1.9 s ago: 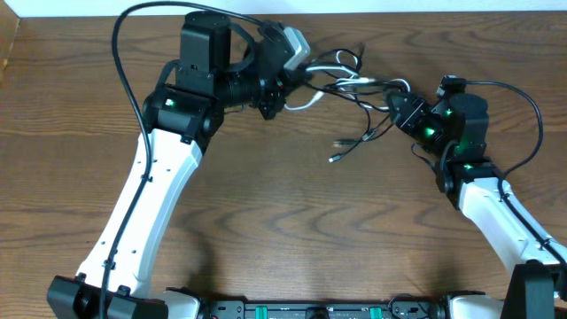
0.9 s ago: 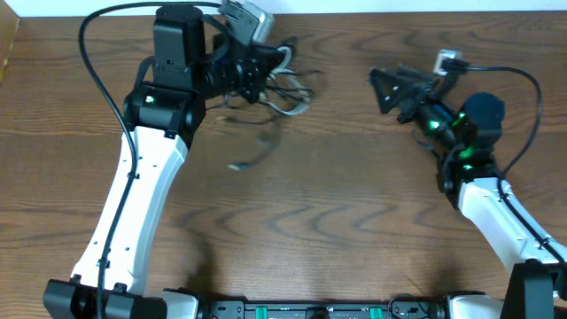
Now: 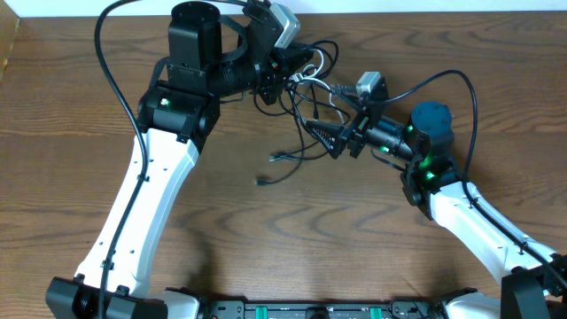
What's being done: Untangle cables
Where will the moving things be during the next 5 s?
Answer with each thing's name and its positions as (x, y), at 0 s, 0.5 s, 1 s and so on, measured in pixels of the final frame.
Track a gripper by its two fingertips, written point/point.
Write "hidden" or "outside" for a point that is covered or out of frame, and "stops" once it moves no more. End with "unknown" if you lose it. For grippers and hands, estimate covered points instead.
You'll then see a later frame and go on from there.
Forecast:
white cable: (315, 83) (316, 86) (317, 89) (314, 94) (301, 105) (295, 112) (303, 112) (310, 112) (317, 118) (323, 134) (325, 140)
shorter black cable: (303, 106) (304, 108) (304, 109) (305, 111) (305, 114) (305, 114) (304, 112) (302, 110) (306, 119) (318, 146) (322, 157)
longer black cable: (301, 105) (302, 106) (304, 107) (305, 107) (308, 101) (307, 98) (301, 100) (294, 101) (296, 108) (311, 123) (313, 125)
robot's left gripper: (310, 50)/(311, 52) (311, 50)/(312, 51) (319, 57)/(320, 59) (294, 44)/(296, 45) (218, 46)/(220, 46) (143, 46)/(145, 46) (175, 38)/(177, 38) (293, 41)/(295, 42) (299, 65)/(325, 99) (247, 72)/(284, 97) (219, 76)/(259, 91)
robot's right gripper: (308, 123)/(332, 91) (304, 146)/(316, 102) (307, 130)/(322, 100) (338, 92)/(338, 92) (394, 83)/(394, 83) (435, 84)/(435, 84) (419, 76)/(436, 87) (393, 77)/(417, 86) (397, 79)/(422, 88) (398, 80)/(423, 91) (395, 88)/(423, 100)

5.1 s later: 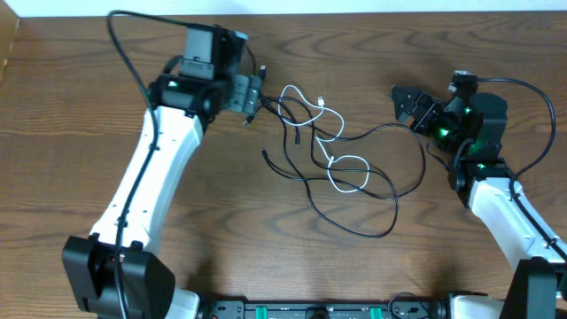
robot's left gripper: (208, 76)/(249, 87) (190, 79)/(232, 82) stops
robot's right gripper: (394, 89)/(423, 101) (394, 96)/(423, 108) (391, 117)/(421, 133) stops

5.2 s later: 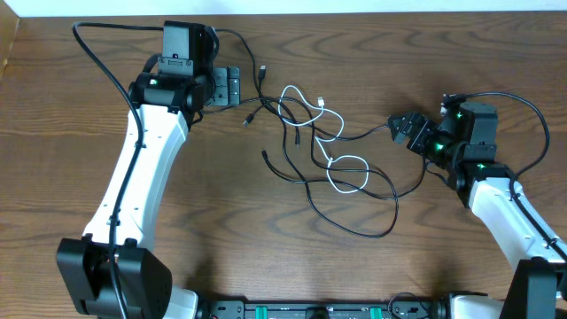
white cable: (325, 140) (325, 140) (325, 140) (325, 140) (325, 140) (325, 140) (325, 140) (325, 140) (338, 119) (372, 66) (410, 36)
robot's right gripper: (391, 118)/(421, 134) (391, 118)/(421, 134) (391, 118)/(421, 134) (392, 115)/(420, 132) (352, 101)/(385, 101) (316, 113)/(356, 99) (301, 150)/(327, 139) (318, 151)/(318, 151) (331, 68)/(331, 68) outside outside

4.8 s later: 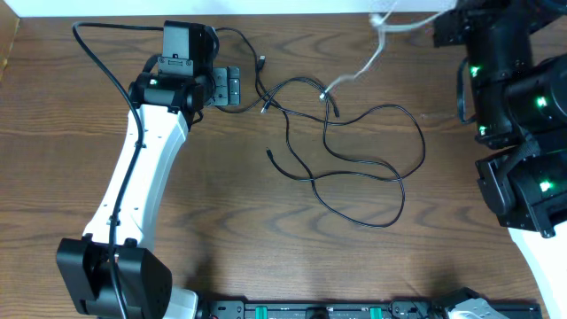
white cable: (392, 34) (438, 39) (431, 51) hidden hidden hidden (556, 177) hidden hidden hidden (564, 169)

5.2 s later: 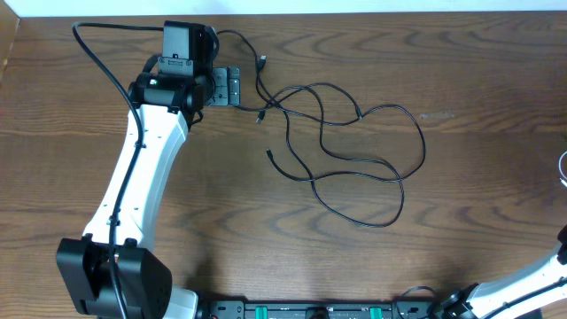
shorter black cable: (326, 149) (326, 149) (326, 149) (326, 149) (326, 149) (324, 148) (320, 145) (317, 143) (318, 136) (331, 116) (343, 90)
longer black cable: (312, 113) (312, 113) (312, 113) (312, 113) (312, 113) (312, 113) (312, 113) (311, 113) (307, 117) (302, 124) (301, 127)
robot's right gripper: outside (562, 88)/outside (461, 71)/(494, 73) (376, 118)/(402, 110) (362, 163)/(386, 145) (364, 169)/(375, 157) (366, 150)/(366, 150) (363, 148)/(363, 148) (353, 121)/(353, 121) (372, 81)/(372, 81) (403, 20)/(403, 20)

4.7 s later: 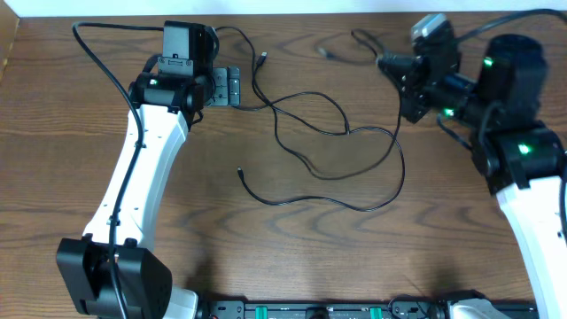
shorter black cable: (337, 107) (347, 78) (335, 88) (323, 98) (316, 102) (341, 84) (390, 64) (424, 68) (441, 77) (388, 102) (350, 108)
longer black cable: (301, 127) (301, 127) (301, 127) (301, 127) (301, 127) (303, 127) (317, 132) (345, 146) (367, 158) stops
robot's right gripper: (382, 58)/(382, 58) (409, 8)/(409, 8) (404, 13)/(404, 13) (345, 41)/(345, 41) (329, 52)/(329, 52) outside outside outside outside outside (276, 45)/(281, 39)

